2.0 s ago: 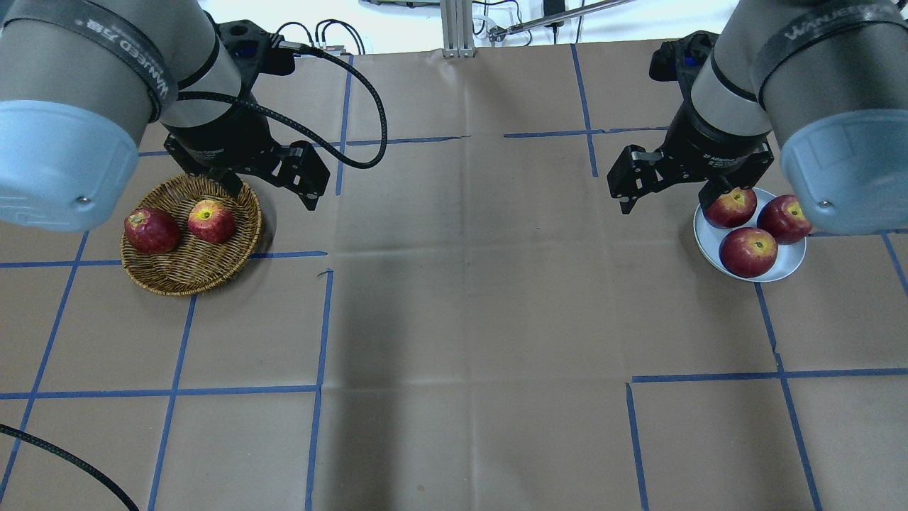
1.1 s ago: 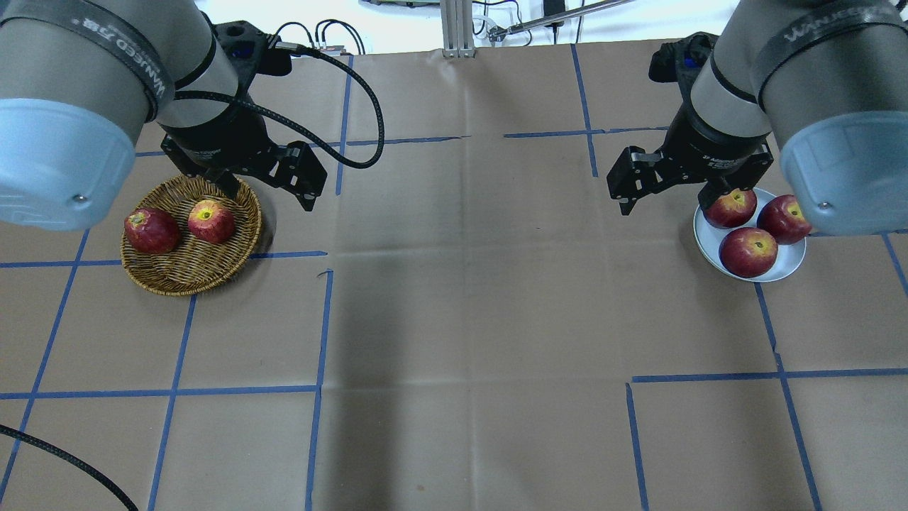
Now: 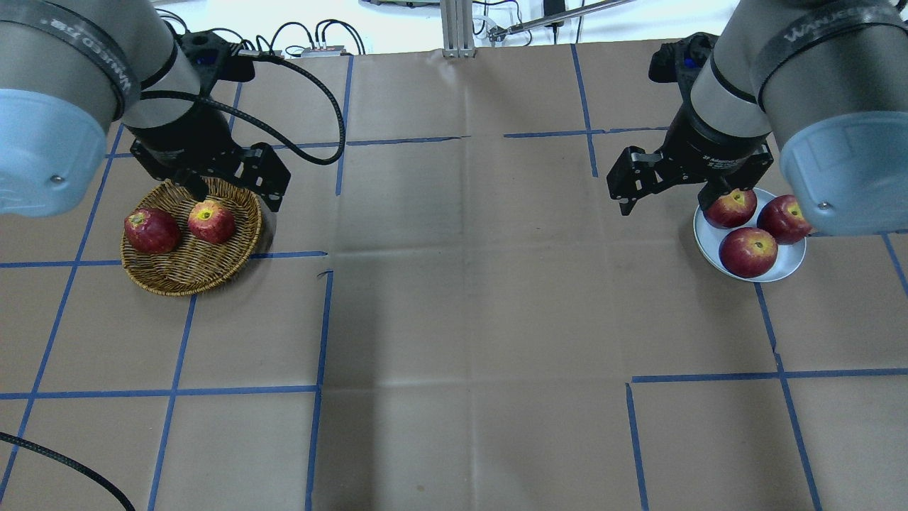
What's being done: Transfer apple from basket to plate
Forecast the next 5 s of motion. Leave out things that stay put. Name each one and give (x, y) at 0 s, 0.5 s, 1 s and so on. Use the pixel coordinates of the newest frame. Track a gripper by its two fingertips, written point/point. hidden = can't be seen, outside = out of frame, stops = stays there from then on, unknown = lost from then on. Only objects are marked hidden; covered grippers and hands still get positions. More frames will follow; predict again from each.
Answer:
red-yellow apple: (211, 221) (211, 221) (211, 221) (211, 221) (211, 221) (205, 215) (246, 190) (396, 200) (456, 225) (468, 235) (466, 234)
robot's left gripper: (209, 196)/(277, 206) (161, 189)/(217, 203) (159, 184)/(205, 200) (167, 200)/(209, 214) (185, 217)/(225, 228) (199, 215)/(223, 221) (241, 184)/(269, 190) (396, 198)/(426, 202) (458, 235)/(486, 239) (459, 236)/(488, 239) (434, 217)/(486, 223)

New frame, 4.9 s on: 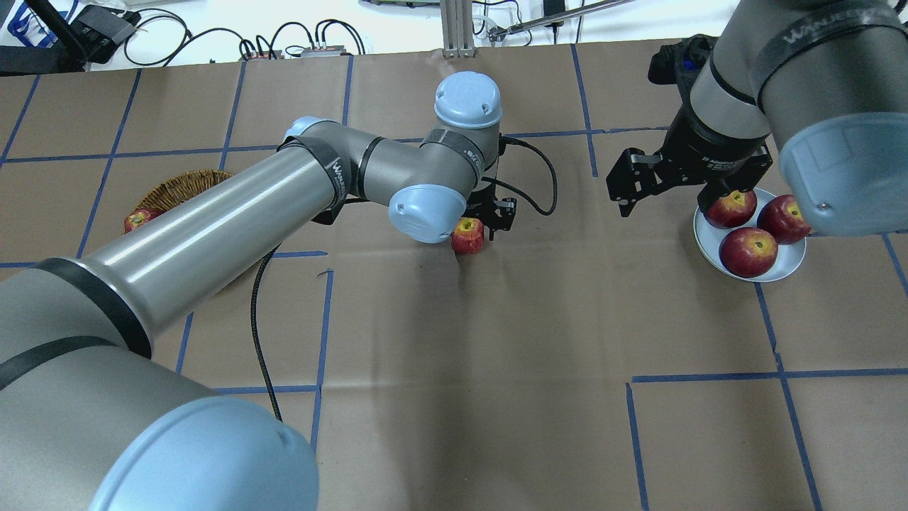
red-yellow apple: (467, 234) (466, 233) (465, 233) (465, 233) (465, 233) (465, 233) (465, 233) (464, 229) (488, 217) (581, 201) (674, 185)
robot's left gripper: (446, 227)/(496, 233) (337, 180)/(397, 190) (191, 184)/(261, 197) (174, 190)/(246, 204) (174, 191)/(246, 205) (177, 191)/(248, 205) stops
robot's right gripper: (626, 208)/(698, 204) (625, 208)/(698, 204) (621, 205)/(694, 202) (545, 191)/(614, 190) (444, 194)/(503, 195) (437, 214)/(489, 213) (444, 227)/(492, 225) (449, 232)/(486, 231) (458, 211)/(487, 211) (540, 181)/(574, 180) (675, 184)/(711, 179)

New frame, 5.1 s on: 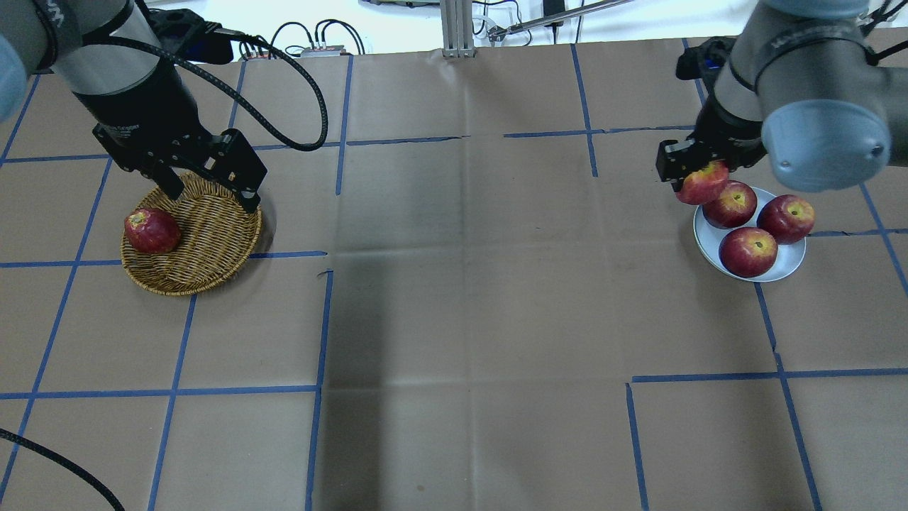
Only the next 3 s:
red-yellow apple: (701, 180) (791, 197) (790, 211) (786, 215) (775, 210) stops
robot's right gripper: (708, 185)/(743, 179) (767, 201)/(799, 195) (767, 214)/(796, 207) (762, 216)/(795, 208) (758, 206)/(811, 193) (746, 181)/(806, 167) (680, 188)/(751, 181)

